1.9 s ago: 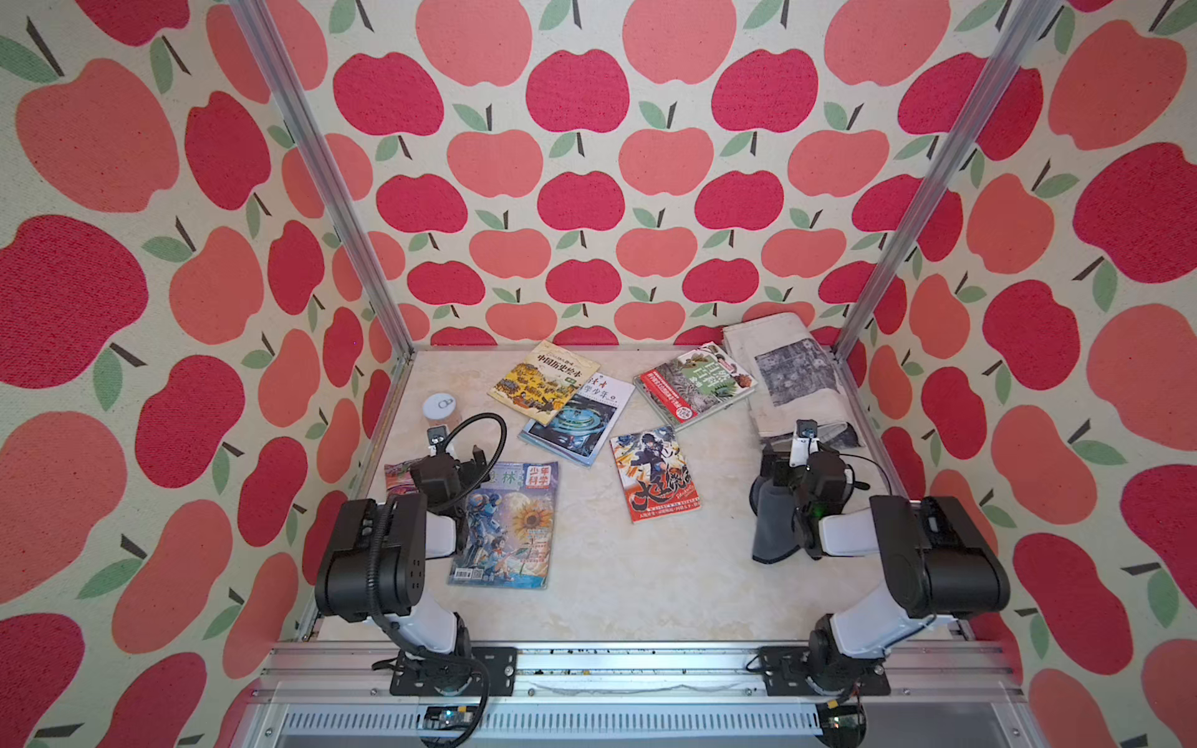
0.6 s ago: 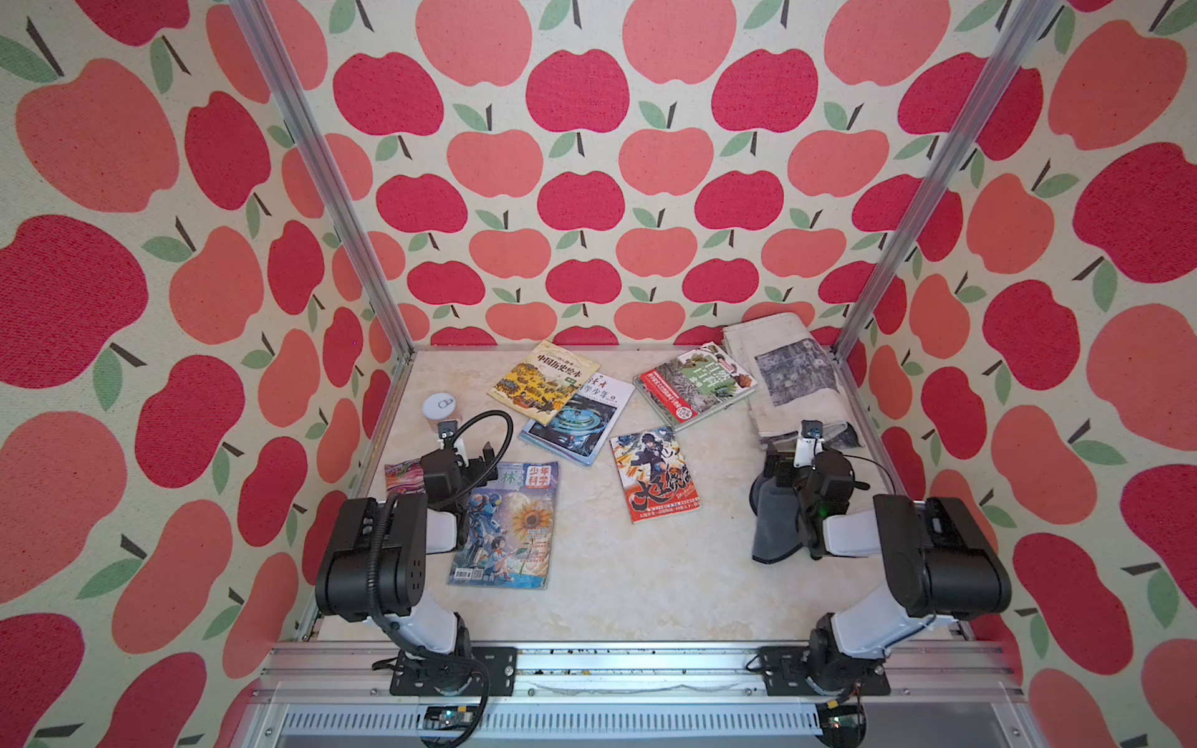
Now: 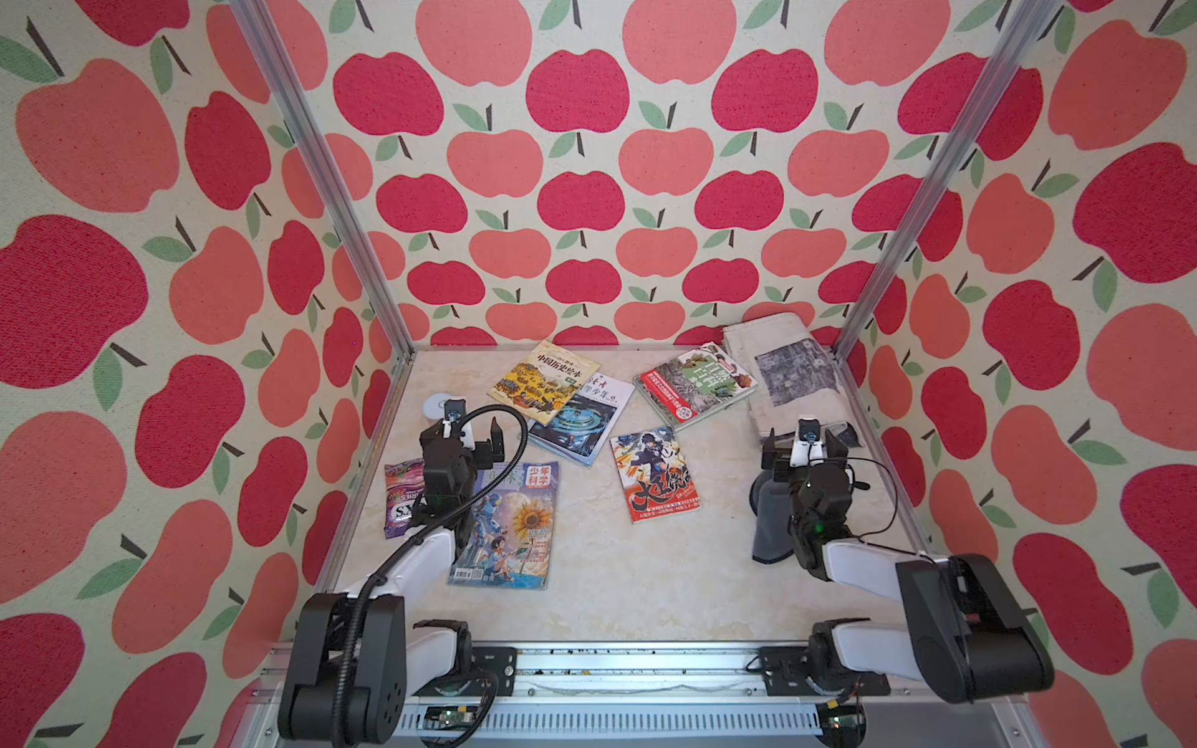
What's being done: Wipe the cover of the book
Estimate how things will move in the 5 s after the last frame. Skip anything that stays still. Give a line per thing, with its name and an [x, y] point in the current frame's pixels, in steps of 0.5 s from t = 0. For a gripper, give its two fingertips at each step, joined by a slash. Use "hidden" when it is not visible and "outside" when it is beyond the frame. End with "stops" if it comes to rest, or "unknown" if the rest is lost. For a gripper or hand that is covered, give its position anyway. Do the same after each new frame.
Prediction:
red manga book: [655, 473] [655, 473] [655, 473] [655, 473] [658, 477] [655, 518] stops
left gripper: [451, 419]/[496, 417] [520, 410]/[563, 419] [570, 454]/[600, 464] [600, 449]/[623, 460] [615, 441]/[641, 451] [627, 497]/[649, 514] [602, 479]/[622, 500] [584, 413]/[602, 435] [565, 401]/[584, 421] [566, 409]/[584, 427] [593, 446]/[609, 463]
right gripper: [771, 430]/[816, 430] [771, 426]/[821, 430] [700, 467]/[726, 458] [671, 467]/[692, 451] [664, 486]/[685, 466] [677, 516]/[698, 497] [757, 497]/[771, 470] [800, 491]/[816, 485] [789, 477]/[811, 497] [784, 478]/[803, 502] [774, 496]/[781, 496]

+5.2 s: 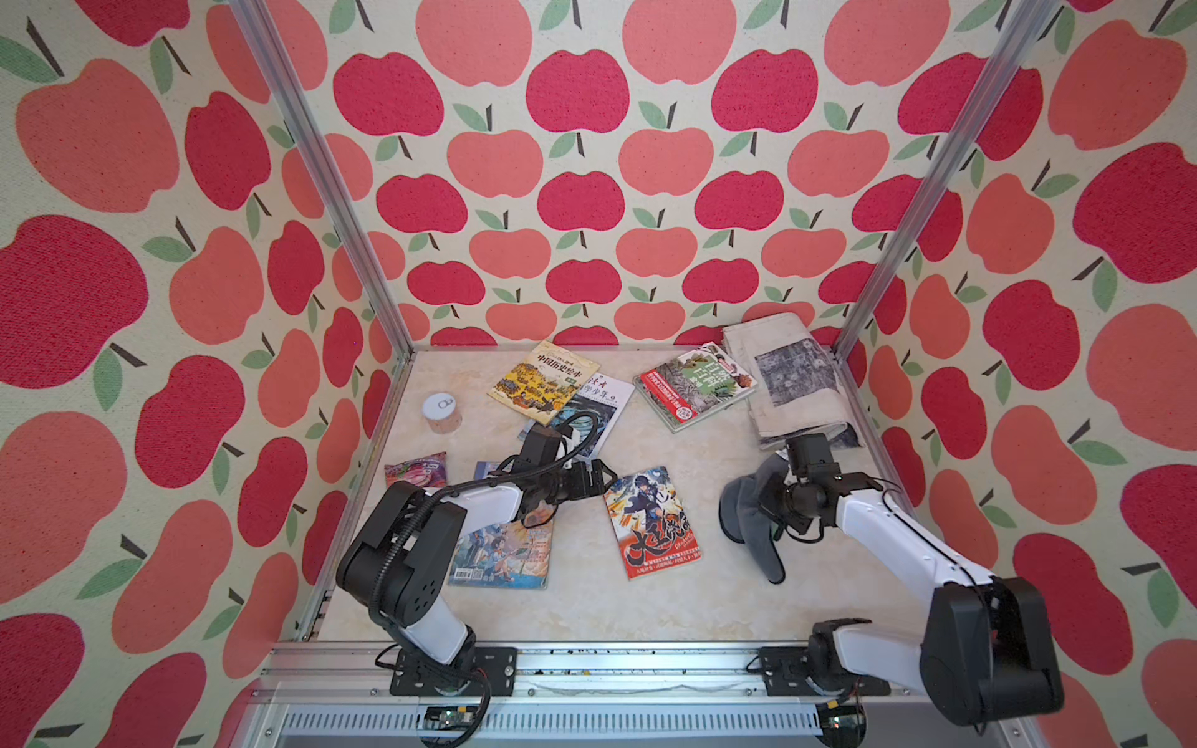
grey cloth: [756, 516] [673, 504] [639, 501] [655, 492] [640, 490] [643, 487] [658, 481] [640, 485] [628, 488] [647, 489] [642, 501]
left gripper: [600, 462]/[615, 479] [597, 473]/[618, 488] [580, 470]/[604, 484] [576, 474]/[602, 486] stops
right gripper: [761, 501]/[767, 496] [675, 501]/[681, 496] [634, 500]/[640, 494] [657, 490]/[663, 484] [638, 485]/[643, 479] [644, 481]/[650, 476] [662, 474]/[668, 468] [641, 480]/[646, 474] [626, 484]/[632, 479] [645, 487]/[651, 481] [637, 499]/[643, 494]

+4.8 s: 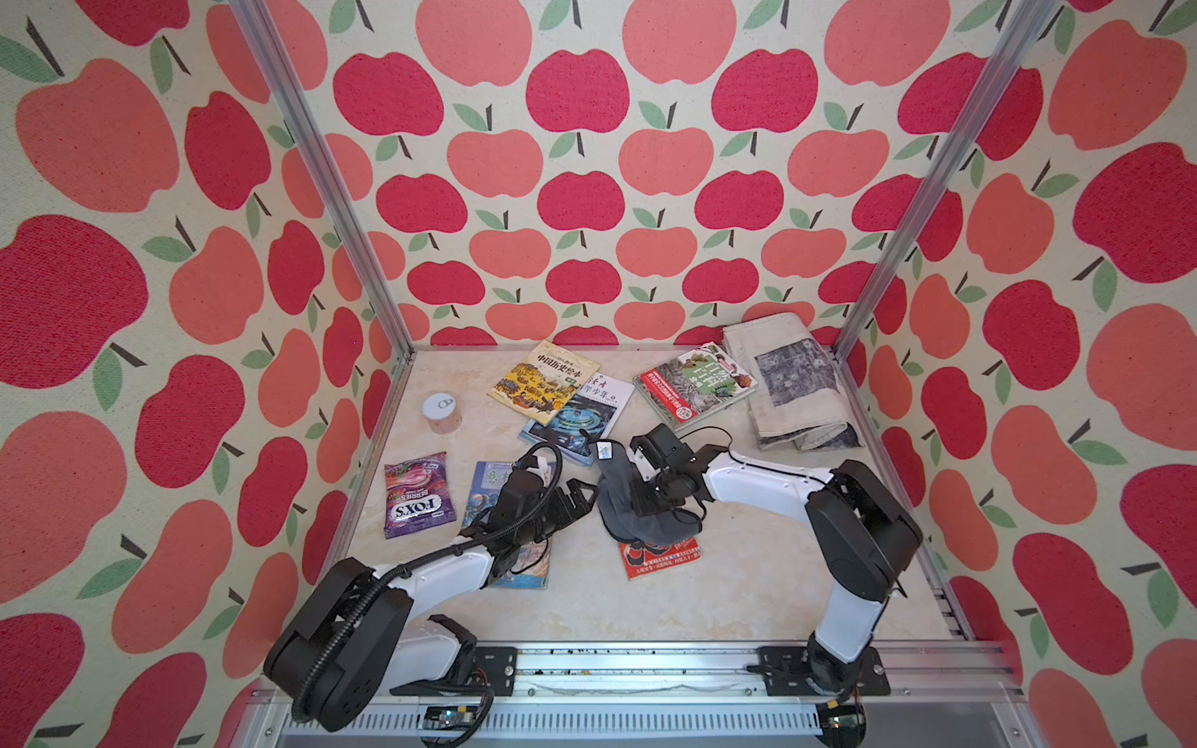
red manga book: [651, 520] [651, 520] [651, 520] [651, 520] [651, 520] [651, 520] [651, 520] [651, 520] [643, 507] [636, 492] [632, 490]
grey cloth: [641, 501] [643, 501] [634, 497] [624, 491] [617, 488] [627, 530] [647, 555] [684, 543] [673, 523] [664, 499] [664, 488]
left gripper: [570, 479]/[598, 488] [570, 479]/[598, 488] [572, 477]/[599, 487] [573, 476]/[600, 487] [574, 473]/[600, 484] [575, 473]/[602, 484] [578, 473]/[604, 484] [580, 473]/[604, 484] [581, 470]/[606, 481] [584, 466]/[608, 477] [591, 439]/[612, 451]
right gripper: [634, 499]/[640, 494] [642, 499]/[648, 494] [634, 495]/[639, 489] [622, 489]/[628, 484] [615, 486]/[621, 481] [625, 528]/[630, 523] [647, 557]/[653, 552] [691, 554]/[697, 548] [681, 529]/[686, 523] [673, 499]/[679, 494] [675, 484]/[681, 479]

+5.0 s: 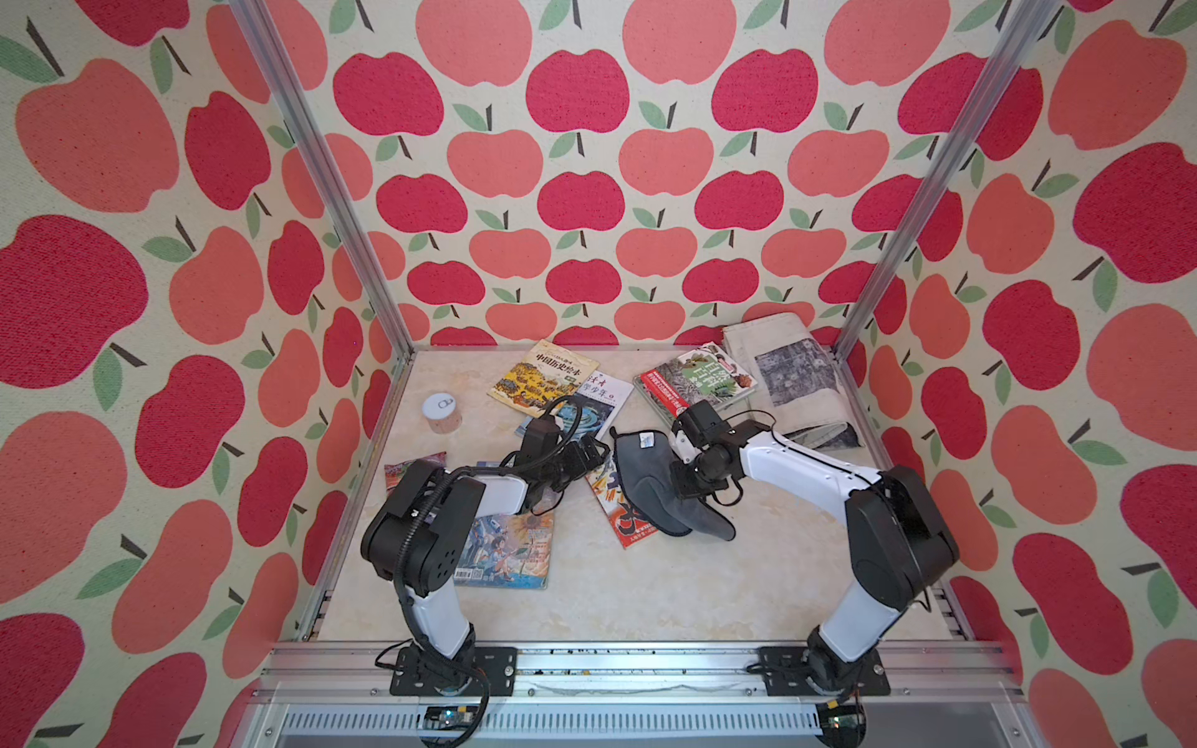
red manga book: [632, 490] [651, 490] stops
grey cloth: [664, 488] [670, 490] [671, 462] [678, 487] [677, 496] [661, 467] [660, 499] [649, 471] [644, 491] [638, 482] [649, 479]
left gripper: [591, 439]/[612, 451] [615, 432]/[638, 445] [623, 453]/[643, 466] [621, 457]/[643, 470] [620, 462]/[642, 476] [620, 469]/[643, 484] [609, 462]/[633, 477] [605, 462]/[628, 475] [597, 461]/[621, 474] [588, 461]/[613, 474] [587, 467]/[610, 482]
right gripper: [675, 484]/[681, 479] [673, 490]/[679, 484] [677, 458]/[683, 453] [681, 491]/[687, 485] [679, 497]/[684, 491] [662, 463]/[668, 457] [662, 503]/[667, 498] [651, 467]/[656, 461] [646, 488]/[652, 483] [641, 476]/[646, 470] [653, 476]/[659, 470]

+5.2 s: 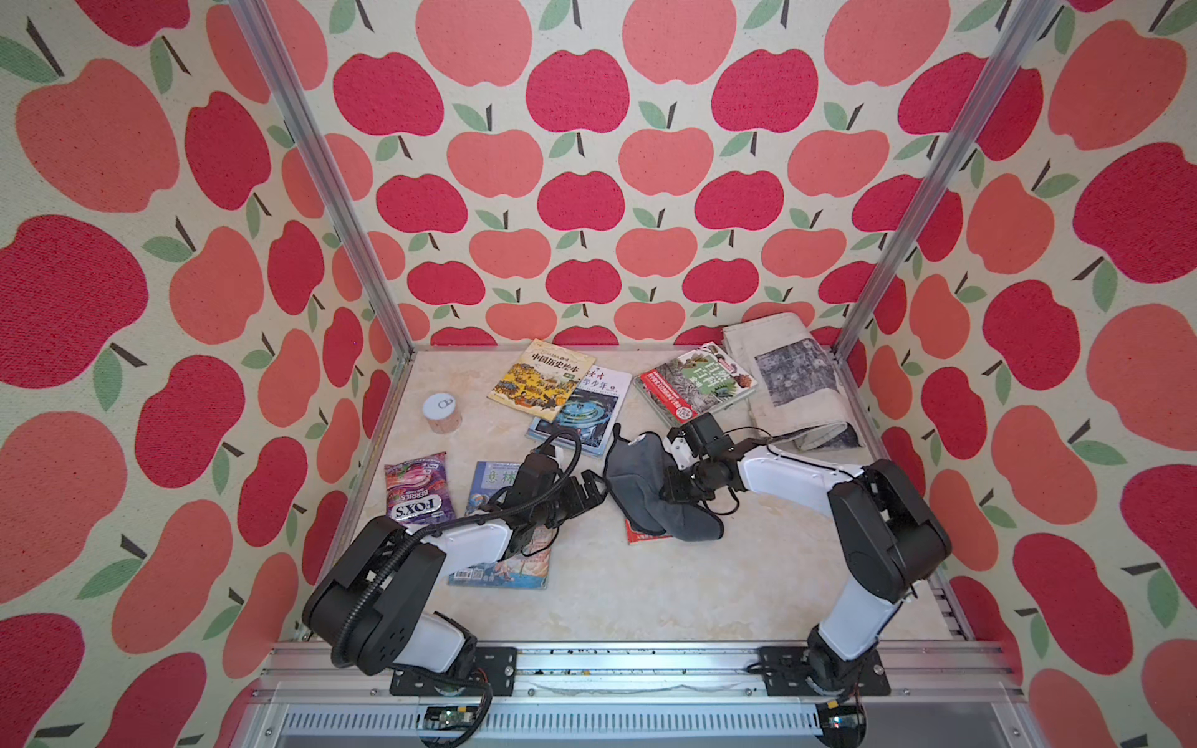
red manga book: [658, 490] [658, 490] [658, 490] [672, 496] [696, 507] [719, 518] [742, 523] [759, 525] stops
grey cloth: [658, 490] [644, 468] [656, 487] [694, 503] [728, 505] [762, 508] [770, 513] [766, 515] [711, 506] [631, 507] [598, 516]
left gripper: [587, 471]/[610, 486] [593, 466]/[617, 479] [596, 466]/[619, 480] [619, 470]/[641, 487] [654, 478]/[674, 497] [689, 486]/[708, 507] [713, 491]/[732, 512] [708, 489]/[727, 510] [603, 478]/[623, 498] [509, 464]/[529, 485] [485, 453]/[506, 475]
right gripper: [664, 490]/[670, 484] [646, 465]/[652, 459] [662, 491]/[667, 485] [703, 508]/[708, 502] [736, 508]/[742, 501] [769, 507]/[775, 500] [777, 512]/[783, 504] [773, 511]/[778, 504] [714, 500]/[719, 493] [628, 505]/[634, 498] [593, 514]/[598, 508]

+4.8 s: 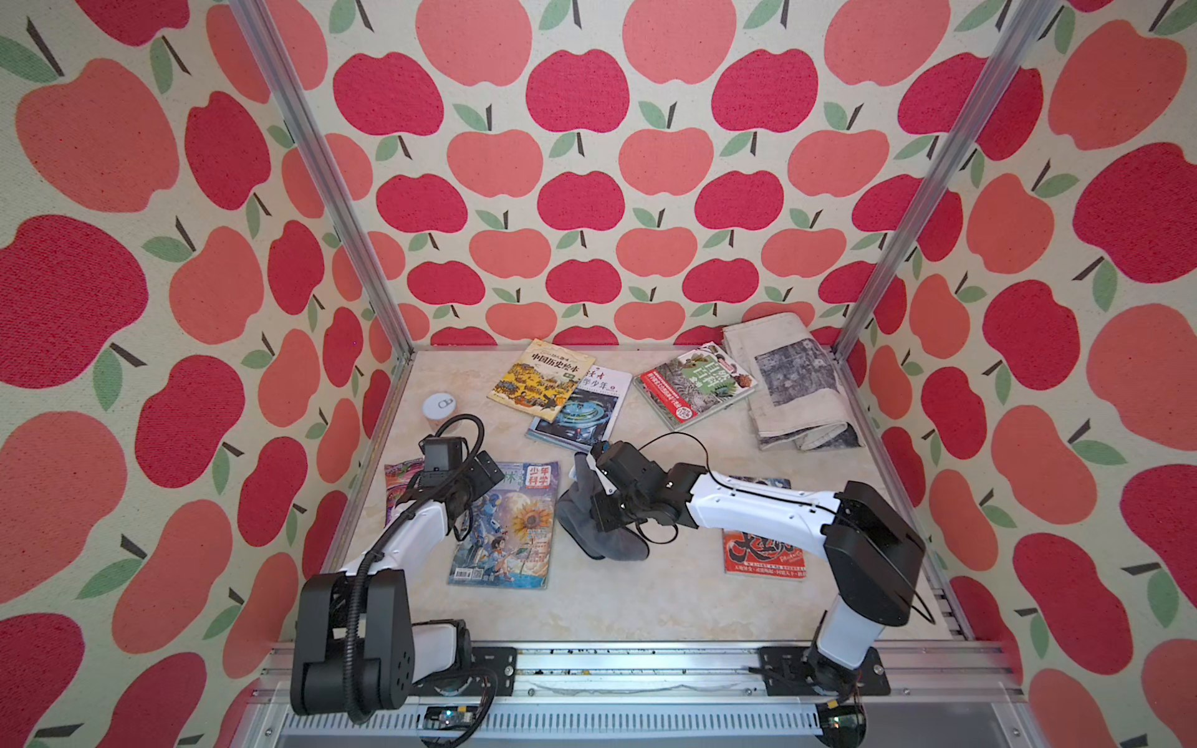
grey cloth: [598, 514] [598, 518] [608, 518] [640, 501] [674, 481] [677, 476] [634, 494] [628, 492] [608, 487] [630, 491] [634, 487]
blue sunflower magazine: [507, 524] [507, 524] [529, 529] [574, 533] [606, 531] [625, 529] [625, 529] [625, 529] [614, 528] [615, 527] [629, 524]
left gripper: [484, 453]/[505, 475] [486, 453]/[507, 475] [503, 469]/[522, 490] [537, 481]/[557, 499] [570, 474]/[590, 491] [591, 466]/[614, 480] [597, 458]/[625, 464] [556, 467]/[582, 471] [541, 474]/[568, 479] [561, 467]/[586, 478] [585, 461]/[607, 472]
right gripper: [593, 512]/[598, 507] [593, 516]/[598, 511] [600, 512]/[606, 507] [645, 501]/[651, 496] [677, 487]/[682, 480] [681, 484]/[686, 477] [643, 497]/[649, 490] [625, 486]/[630, 481] [606, 482]/[612, 476] [632, 487]/[638, 481] [634, 479]/[639, 473]

